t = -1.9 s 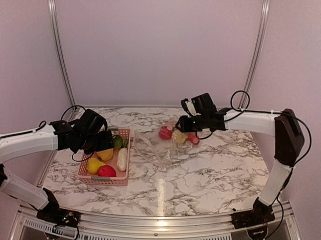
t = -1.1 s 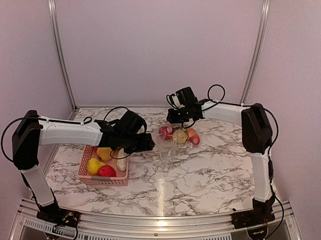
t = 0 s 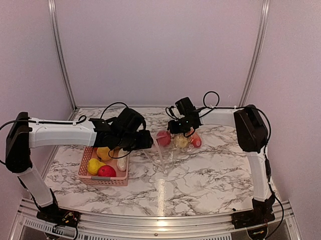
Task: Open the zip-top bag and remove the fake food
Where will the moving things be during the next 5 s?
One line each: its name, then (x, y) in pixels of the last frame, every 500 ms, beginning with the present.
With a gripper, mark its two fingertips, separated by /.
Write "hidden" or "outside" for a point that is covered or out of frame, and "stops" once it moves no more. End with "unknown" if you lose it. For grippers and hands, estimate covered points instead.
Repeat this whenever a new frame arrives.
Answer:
red toy apple: (164, 138) (164, 138) (165, 139) (166, 139) (165, 142) (165, 144) (164, 145) (164, 145) (163, 146) (161, 148) (160, 149)
pale yellow toy food: (181, 140) (181, 140) (181, 140) (181, 140) (183, 142) (183, 143) (184, 143) (184, 143) (184, 144) (187, 143) (188, 143)
robot's left gripper: (141, 144)/(153, 142) (142, 148)/(153, 147) (145, 147)/(155, 145) (150, 146)/(158, 145) (150, 148)/(157, 147) (153, 146)/(161, 144) (152, 148)/(160, 146) (151, 149)/(160, 147) (152, 149)/(161, 148) (151, 149)/(164, 147) (152, 148)/(166, 147)
robot's right gripper: (169, 131)/(175, 130) (172, 122)/(176, 121) (166, 122)/(169, 121) (166, 130)/(169, 130) (167, 134)/(170, 134) (166, 136)/(171, 135) (168, 130)/(174, 129) (166, 132)/(172, 131) (167, 138)/(171, 137) (167, 141)/(171, 140) (167, 144)/(171, 143)

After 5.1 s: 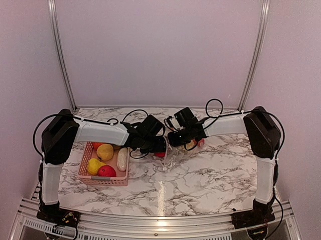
red toy apple: (160, 149) (160, 148) (160, 147) (159, 147) (157, 148) (144, 150) (121, 153) (115, 154) (112, 153) stops
robot's left gripper: (152, 148)/(166, 147) (153, 147)/(166, 146) (154, 146)/(167, 145) (153, 146)/(165, 146) (150, 146)/(162, 145) (137, 148)/(150, 147) (112, 151)/(125, 148) (104, 156)/(115, 152) (101, 154)/(116, 149) (106, 141)/(124, 137) (138, 147)/(150, 145)
robot's right gripper: (167, 144)/(171, 142) (170, 143)/(174, 143) (172, 143)/(175, 143) (173, 142)/(176, 142) (175, 141)/(177, 141) (175, 141)/(178, 141) (176, 141)/(178, 141) (176, 136)/(179, 136) (177, 128)/(183, 127) (181, 126)/(191, 125) (193, 131)/(202, 132)

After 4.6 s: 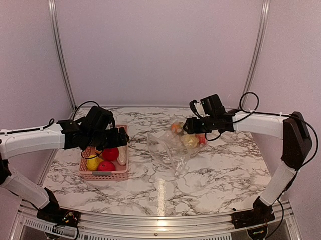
clear zip-top bag: (175, 147) (175, 147) (176, 147) (178, 147) (178, 147) (178, 148) (178, 148) (178, 148) (180, 148) (182, 149) (183, 149)
pale yellow toy food: (190, 141) (190, 141) (189, 142) (187, 143) (182, 147) (180, 149) (180, 149) (178, 150) (177, 155) (176, 159) (175, 161)
robot's left gripper: (112, 142)/(129, 139) (146, 148)/(155, 146) (160, 151)/(165, 150) (158, 155)/(165, 154) (157, 156)/(166, 154) (158, 156)/(166, 154) (157, 156)/(166, 155) (157, 157)/(167, 154) (159, 156)/(171, 153) (162, 154)/(176, 152) (163, 156)/(178, 156)
robot's right gripper: (184, 128)/(193, 127) (195, 131)/(202, 131) (193, 130)/(197, 131) (190, 137)/(195, 137) (185, 140)/(193, 140) (188, 138)/(193, 137) (183, 140)/(186, 139) (181, 142)/(185, 141) (181, 145)/(185, 144) (179, 151)/(184, 150) (179, 153)/(185, 151)

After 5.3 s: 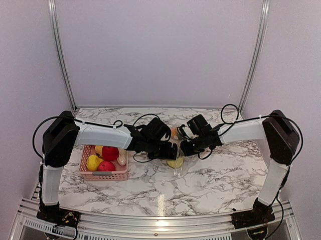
clear zip-top bag: (183, 149) (181, 150) (181, 150) (181, 151) (180, 152) (180, 152) (178, 152) (176, 152) (174, 152) stops
pale yellow toy food: (175, 161) (174, 161) (174, 161) (173, 162) (171, 164) (169, 164) (163, 162) (153, 160) (143, 157) (132, 148) (121, 137)
robot's left gripper: (163, 156)/(179, 156) (159, 158)/(175, 158) (160, 158)/(175, 157) (164, 156)/(178, 155) (161, 160)/(176, 161) (164, 162)/(177, 164) (157, 158)/(170, 159) (147, 157)/(160, 158) (136, 153)/(150, 153) (127, 148)/(140, 147) (113, 136)/(127, 133)
robot's right gripper: (179, 153)/(184, 151) (177, 144)/(185, 143) (179, 151)/(183, 150) (179, 158)/(183, 157) stops

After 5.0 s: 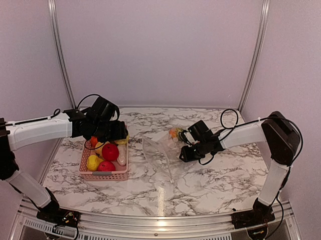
clear zip-top bag: (173, 152) (173, 152) (173, 152) (173, 152) (173, 152) (174, 151) (176, 149) (178, 148) (178, 151) stops
robot's left gripper: (113, 136)/(127, 133) (111, 136)/(125, 134) (109, 133)/(126, 130) (115, 133)/(132, 130) (131, 146)/(143, 144) (149, 150)/(155, 148) (158, 152)/(164, 151) (158, 155)/(164, 154) (157, 156)/(162, 155) stops
robot's right gripper: (180, 158)/(186, 157) (180, 151)/(186, 150) (177, 146)/(186, 144) (164, 147)/(174, 142) (160, 153)/(167, 148) (160, 144)/(160, 144) (161, 142)/(161, 142) (160, 134)/(162, 133) (172, 128)/(182, 127) (195, 129)/(203, 130) (200, 139)/(205, 140)

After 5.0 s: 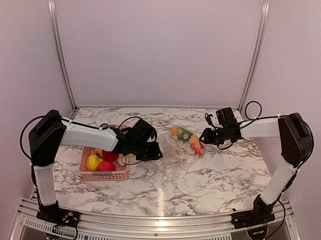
red-orange toy mango: (197, 145) (196, 147) (191, 150) (191, 151) (191, 150) (191, 150) (192, 150) (192, 150) (193, 151) (192, 151) (188, 152)
robot's left gripper: (156, 157)/(162, 156) (156, 157)/(162, 156) (157, 156)/(162, 155) (157, 156)/(162, 155) (157, 156)/(162, 155) (157, 156)/(163, 155) (157, 156)/(163, 155) (157, 157)/(163, 156) (158, 159)/(165, 158) (158, 159)/(166, 158) (161, 161)/(169, 159)
robot's right gripper: (200, 139)/(205, 140) (201, 143)/(203, 143) (196, 148)/(200, 148) (196, 140)/(200, 140) (192, 145)/(195, 145) (193, 147)/(195, 147) (194, 146)/(195, 146) (197, 147)/(197, 147) (197, 147)/(197, 147) (197, 151)/(197, 151) (191, 155)/(196, 154)

